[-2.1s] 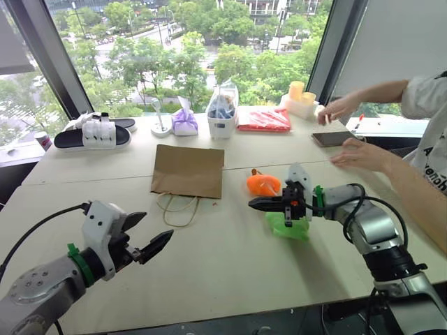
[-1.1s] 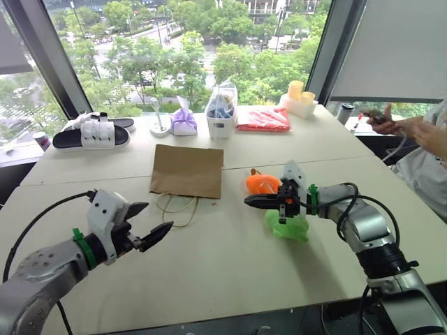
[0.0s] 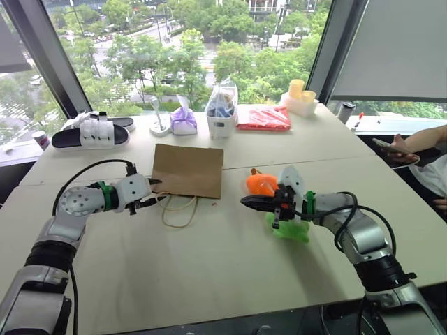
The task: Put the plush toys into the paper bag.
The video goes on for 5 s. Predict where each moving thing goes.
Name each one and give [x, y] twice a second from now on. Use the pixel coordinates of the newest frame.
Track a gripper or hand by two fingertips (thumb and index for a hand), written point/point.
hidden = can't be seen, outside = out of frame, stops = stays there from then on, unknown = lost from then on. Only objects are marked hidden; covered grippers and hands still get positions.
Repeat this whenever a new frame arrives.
brown paper bag: [187, 173] [189, 172] [197, 179] [188, 174] [198, 184] [199, 184] [201, 185] [202, 185] [201, 184] [196, 181] [199, 183]
green plush toy: [288, 223] [288, 223] [282, 221] [281, 221] [284, 222] [283, 221] [285, 220] [261, 210] [195, 195] [190, 189] [193, 194]
left gripper: [163, 181]/[167, 196] [173, 181]/[174, 183] [191, 167]/[192, 169] [174, 107]/[175, 110] [196, 169]/[196, 171] [195, 172]/[195, 174] [193, 170]/[194, 173] [193, 162]/[194, 164] [200, 161]/[201, 163] [196, 159]/[197, 161] [190, 163]/[190, 165]
right gripper: [240, 200]/[240, 202] [233, 199]/[233, 201] [189, 187]/[189, 190] [191, 198]/[192, 201] [212, 183]/[212, 186] [276, 190]/[259, 211] [279, 205]/[267, 218] [258, 198]/[248, 205] [189, 181]/[182, 189] [185, 175]/[178, 184] [223, 165]/[208, 179]
hand on the left: [397, 135]/[383, 149] [396, 138]/[383, 156] [387, 136]/[380, 154] [386, 135]/[378, 154] [388, 138]/[381, 156] [384, 137]/[375, 155] [389, 140]/[382, 158] stops
hand on the right: [443, 198]/[434, 201] outside [439, 172]/[430, 174] outside [443, 174]/[436, 176] outside outside outside outside [438, 178]/[432, 187] [429, 192]/[420, 196]

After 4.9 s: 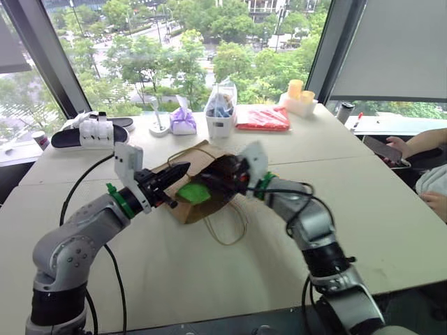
brown paper bag: [199, 182] [200, 186] [200, 186] [203, 186] [204, 186] [203, 186] [204, 186] [205, 186] [205, 186] [199, 188] [208, 188]
green plush toy: [193, 193] [191, 196] [192, 196] [196, 195] [199, 195] [199, 195] [201, 195] [200, 196] [199, 197] [203, 187] [204, 191]
orange plush toy: hidden [261, 184] [260, 182] [264, 181] [234, 198] [212, 181] [217, 181] [213, 180] [213, 180] [207, 174] [214, 176]
left gripper: [189, 163]/[190, 165] [191, 164]/[192, 166] [192, 164]/[193, 166] [194, 162]/[195, 164] [199, 158]/[199, 160] [200, 158]/[201, 160] [199, 161]/[200, 163] [200, 161]/[200, 163] [200, 161]/[200, 163] [190, 135]/[191, 137] [191, 167]/[192, 170]
right gripper: [212, 163]/[197, 177] [268, 173]/[250, 188] [260, 174]/[250, 185] [265, 174]/[258, 181] [235, 189]/[227, 196] [206, 174]/[198, 181] [227, 164]/[214, 176] [253, 200]/[235, 217] [242, 213]/[240, 215] [235, 156]/[235, 158] [240, 151]/[239, 154]

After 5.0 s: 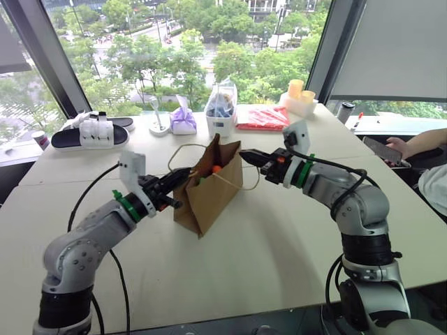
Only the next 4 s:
brown paper bag: [208, 188] [207, 186] [207, 186] [203, 186] [207, 186] [210, 189] [217, 196] [227, 202] [230, 204]
left gripper: [191, 167]/[192, 170] [162, 165]/[184, 169] [157, 188]/[178, 200] [168, 191]/[189, 204] [184, 188]/[204, 196] [196, 188]/[205, 191] [196, 189]/[202, 196] [197, 189]/[203, 203] [191, 184]/[198, 205]
right gripper: [240, 151]/[239, 154] [242, 142]/[226, 153] [269, 134]/[267, 136] [229, 178]/[228, 180] [222, 177]/[221, 179] [229, 178]/[228, 180] [266, 183]/[266, 185] [295, 189]/[294, 192] [300, 195]/[300, 198]

